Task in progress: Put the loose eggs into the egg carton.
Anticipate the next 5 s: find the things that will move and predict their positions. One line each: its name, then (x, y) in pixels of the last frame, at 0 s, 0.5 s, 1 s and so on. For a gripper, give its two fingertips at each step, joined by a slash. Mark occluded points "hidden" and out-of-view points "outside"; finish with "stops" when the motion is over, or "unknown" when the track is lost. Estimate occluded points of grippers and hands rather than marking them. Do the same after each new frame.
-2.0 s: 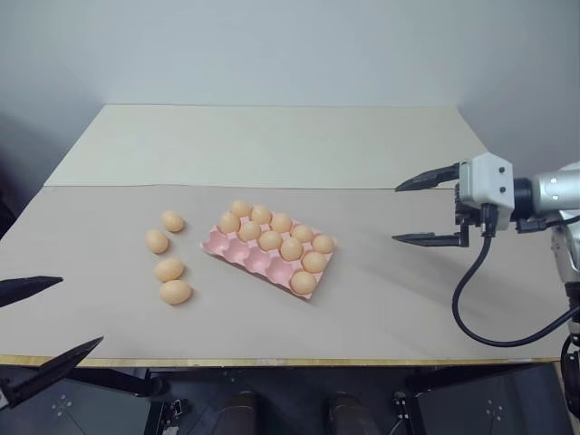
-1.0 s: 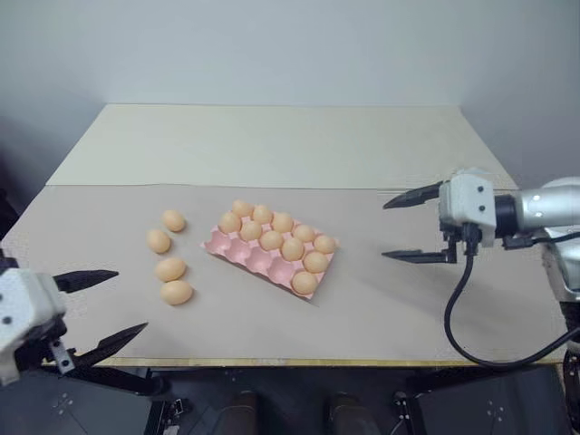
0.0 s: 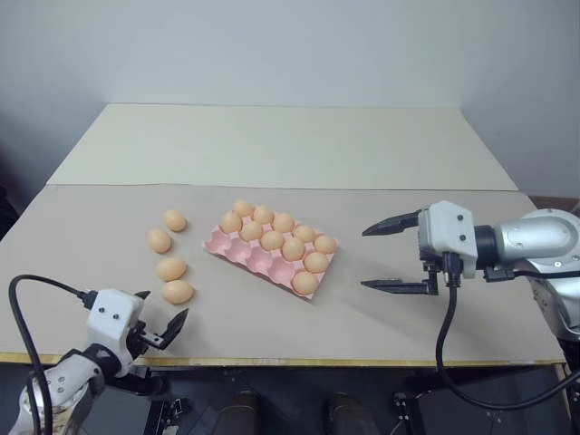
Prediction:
brown egg: (176, 292) (176, 292) (188, 288) (226, 261) (270, 253) (283, 266) stops
left gripper: (150, 292)/(188, 308) (163, 286)/(201, 298) (176, 284)/(206, 289) (217, 253)/(242, 267) (263, 242)/(284, 263) (280, 233)/(298, 268) (253, 236)/(274, 272) (162, 255)/(195, 289) (122, 272)/(161, 297) (151, 256)/(184, 276) (180, 256)/(201, 269)
right gripper: (362, 234)/(360, 283) (364, 230)/(361, 278) (364, 229)/(360, 278) (363, 231)/(356, 281) (363, 236)/(348, 284) (365, 235)/(347, 283) (365, 235)/(348, 284) (357, 237)/(347, 287) (351, 237)/(346, 289) (353, 240)/(348, 293) (361, 239)/(352, 290)

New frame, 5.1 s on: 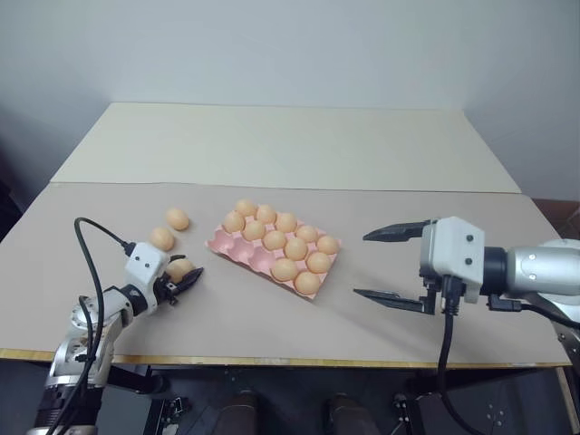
brown egg: (179, 271) (195, 249) (220, 241) (239, 250) (258, 259) stops
brown egg: (161, 239) hidden hidden hidden hidden (161, 239) (164, 238) (166, 237) (166, 238) (167, 238) (175, 238)
left gripper: (186, 256)/(204, 267) (205, 233)/(219, 244) (219, 223)/(234, 240) (222, 231)/(237, 254) (224, 239)/(240, 268) (141, 261)/(171, 282) (117, 232)/(154, 244) (126, 220)/(167, 228) (141, 224)/(176, 231) (153, 231)/(181, 236) (163, 232)/(190, 240)
right gripper: (362, 238)/(353, 290) (362, 237)/(352, 288) (364, 235)/(352, 287) (366, 236)/(352, 287) (367, 237)/(353, 287) (347, 236)/(340, 290) (343, 239)/(338, 292) (350, 239)/(343, 292) (353, 239)/(344, 291) stops

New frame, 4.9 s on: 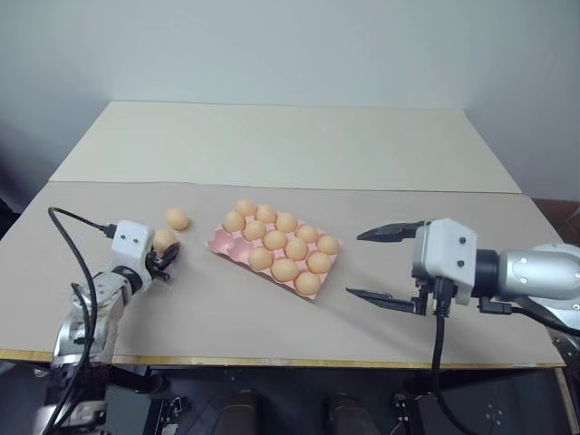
brown egg: (165, 242) (214, 224) (238, 237) (239, 247) stops
brown egg: (177, 218) (181, 217) (179, 218) (177, 218) (178, 218) (179, 218) (179, 218) (180, 217) (181, 218) (200, 223) (219, 226)
left gripper: (152, 236)/(179, 242) (206, 217)/(230, 230) (231, 227)/(252, 244) (233, 218)/(251, 243) (147, 242)/(174, 266) (119, 237)/(152, 256) (139, 203)/(176, 217) (164, 205)/(198, 213) (173, 212)/(199, 217) (193, 214)/(218, 226) (213, 216)/(237, 233)

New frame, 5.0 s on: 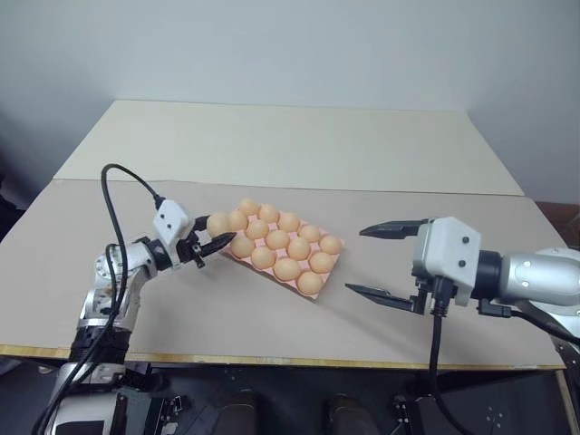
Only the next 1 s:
left gripper: (213, 216)/(237, 233) (223, 208)/(245, 235) (227, 207)/(247, 242)

